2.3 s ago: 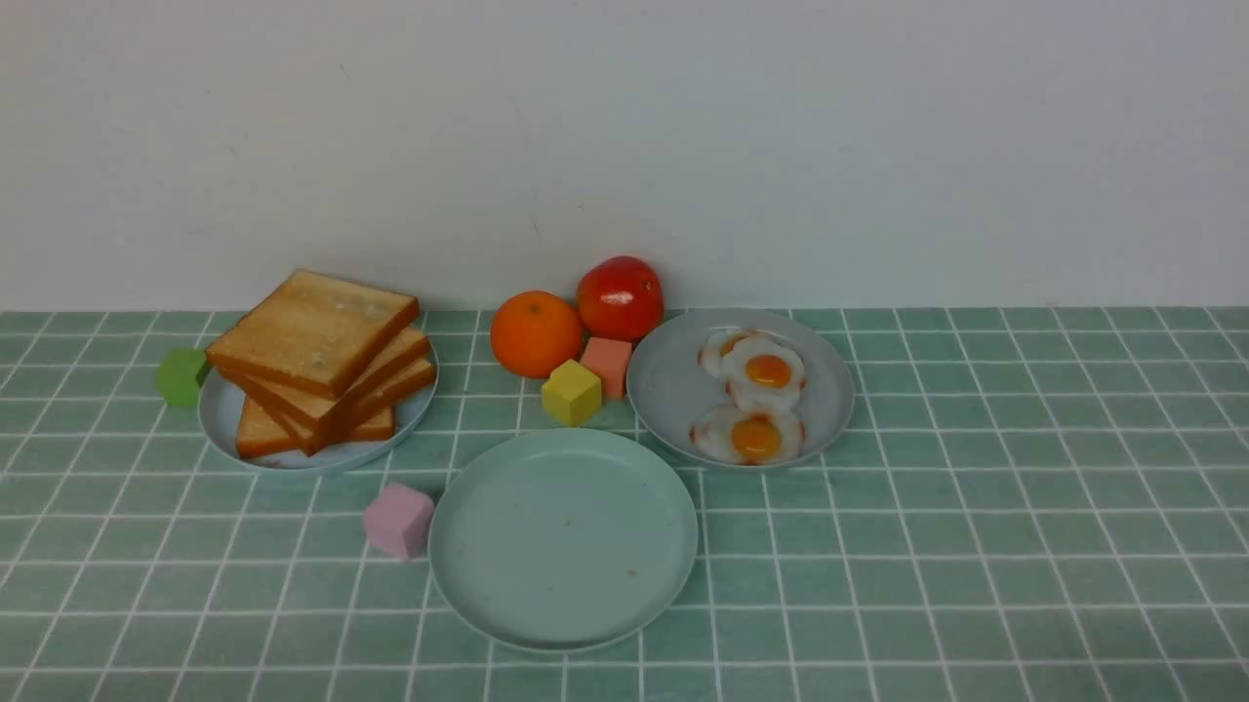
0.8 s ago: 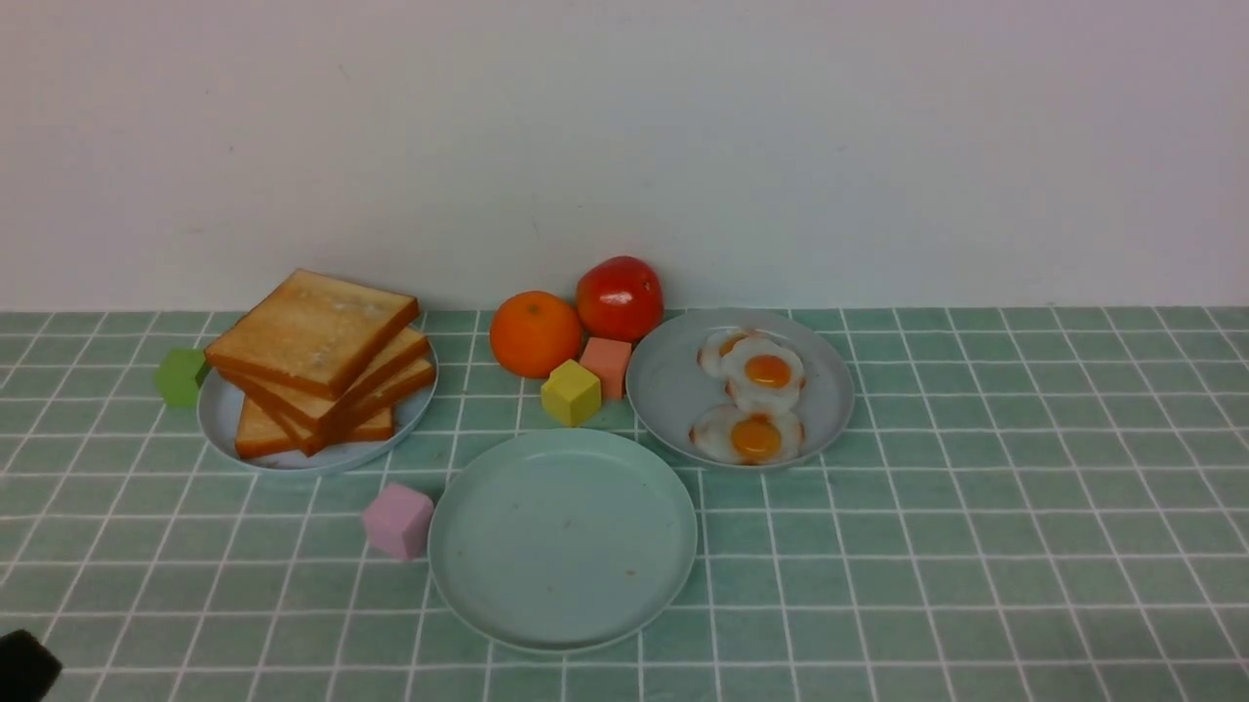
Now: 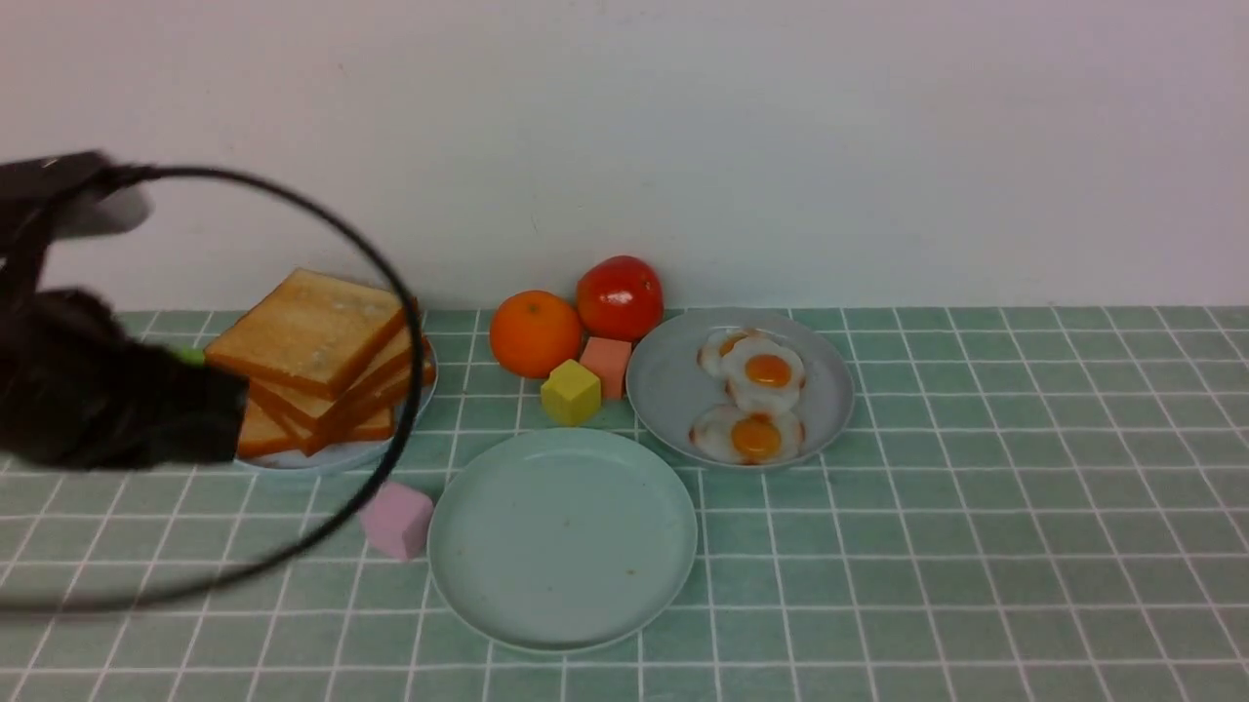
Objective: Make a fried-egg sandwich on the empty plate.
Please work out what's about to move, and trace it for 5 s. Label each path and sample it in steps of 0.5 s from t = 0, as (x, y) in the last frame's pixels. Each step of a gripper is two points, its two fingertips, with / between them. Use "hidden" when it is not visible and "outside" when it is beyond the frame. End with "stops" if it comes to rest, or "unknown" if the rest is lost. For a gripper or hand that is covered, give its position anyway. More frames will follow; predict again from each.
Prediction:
slice of toast: (314, 331) (314, 331) (312, 335) (302, 334) (382, 398) (484, 479) (566, 544) stops
robot's left gripper: (223, 447)/(223, 447) (316, 329)/(317, 330) (314, 337)/(371, 356) (338, 365)/(342, 366) (470, 369)/(474, 372) (563, 552)/(567, 557) (564, 522)/(616, 575) (422, 293)/(427, 295) (155, 492)/(155, 492) (172, 483)/(172, 483) (170, 482)/(170, 482)
robot's right gripper: outside (1226, 532)/(1228, 530) (1222, 527)/(1225, 525) (1218, 528)/(1222, 525) (1218, 529)/(1223, 525) (1212, 541)/(1219, 536) (1156, 551)/(1176, 542) (877, 432)/(937, 436) (787, 363)/(834, 382) (780, 358)/(823, 380) (756, 360)/(793, 387)

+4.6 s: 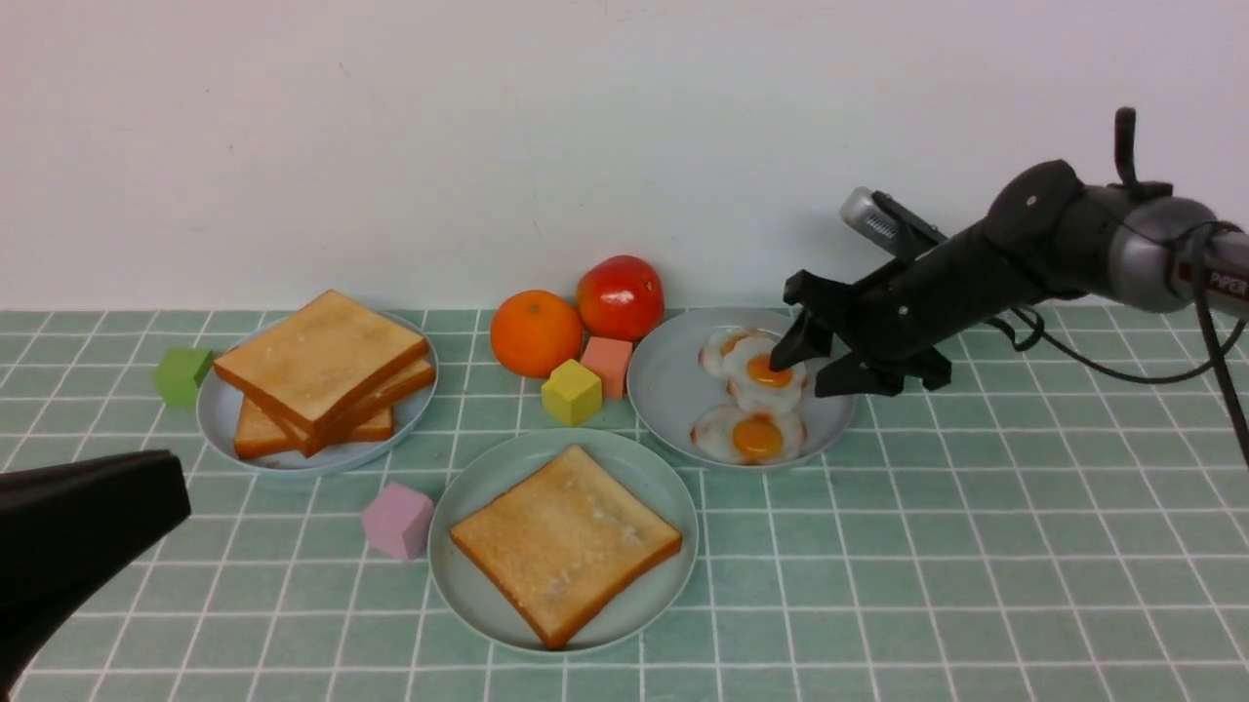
fried egg: (765, 372) (755, 371) (755, 371) (765, 309) (671, 380) (542, 509) (549, 517) (556, 526) stops
robot's left gripper: (171, 483)/(172, 483) (170, 482)/(170, 482) (170, 485)/(170, 485) (164, 485)/(164, 485) (99, 503)/(101, 504) (96, 506)/(98, 507) (110, 528)/(116, 530) (339, 461)/(339, 461) (316, 358)/(329, 362) (303, 391)/(349, 417) (313, 388)/(329, 396)
robot's right gripper: (776, 359)/(818, 383) (754, 359)/(791, 387) (784, 377)/(792, 383) (801, 345)/(808, 350) (671, 370)/(679, 372) (578, 498)/(587, 498) (593, 493)/(634, 496) (880, 343)/(890, 339) (1077, 451)/(1080, 449) (1079, 454)/(1083, 452) (1063, 461)/(1069, 457)

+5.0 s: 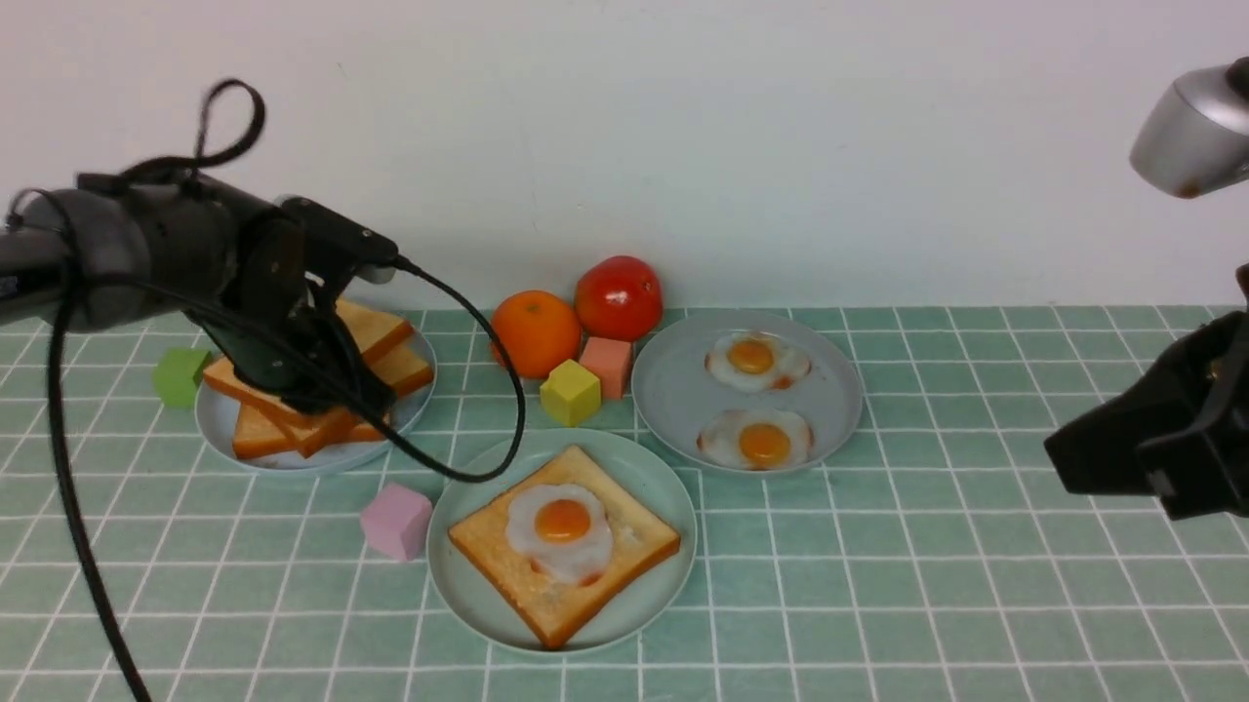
slice of toast: (310, 355) (502, 428) (556, 489) (565, 512) (568, 526) stops
robot's left gripper: (313, 388)/(329, 396) (454, 411)/(467, 421) (541, 528)/(551, 542) (552, 555)/(563, 569) (544, 539)/(580, 584) (560, 449)/(607, 480) (260, 541)/(260, 541) (247, 682)/(247, 682) outside stops
robot's right gripper: (1063, 461)/(1069, 457) (1100, 474)/(1107, 469) (1155, 488)/(1163, 482) (1160, 524)/(1167, 517) (1167, 546)/(1174, 538) (1220, 545)/(1229, 536) outside outside outside outside outside

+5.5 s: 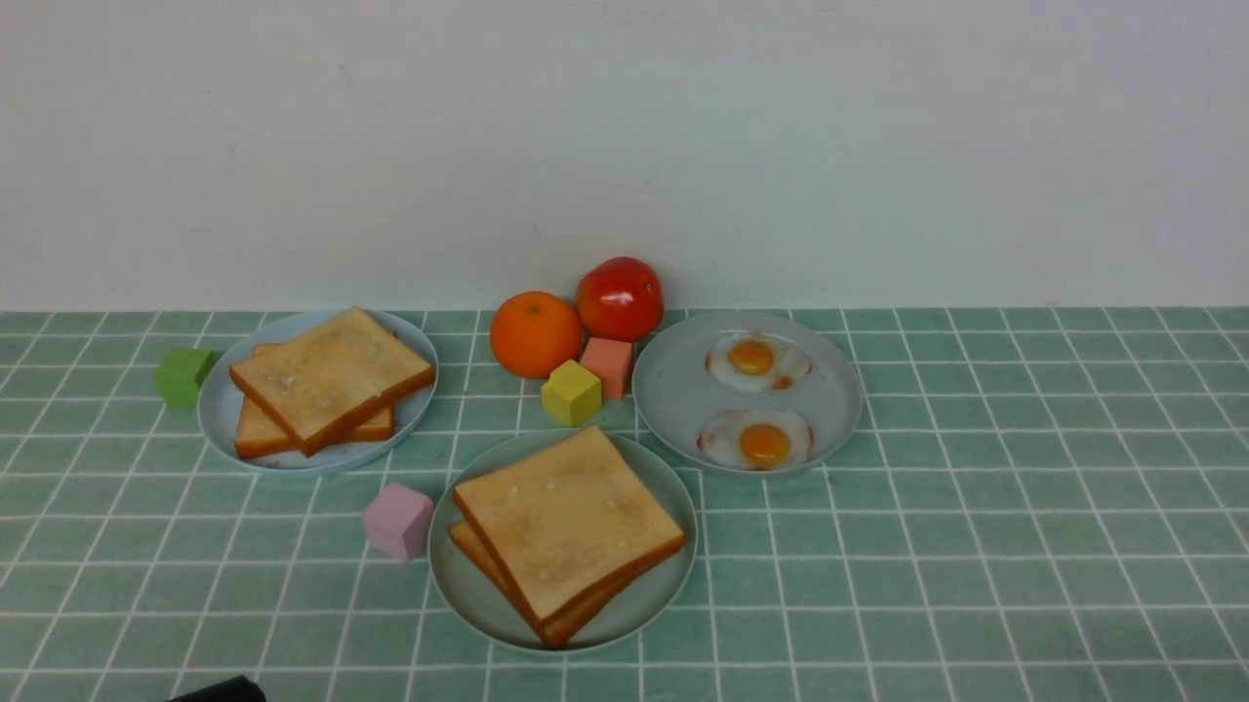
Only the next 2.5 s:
robot's left gripper: outside (40, 646)/(40, 646) outside stops

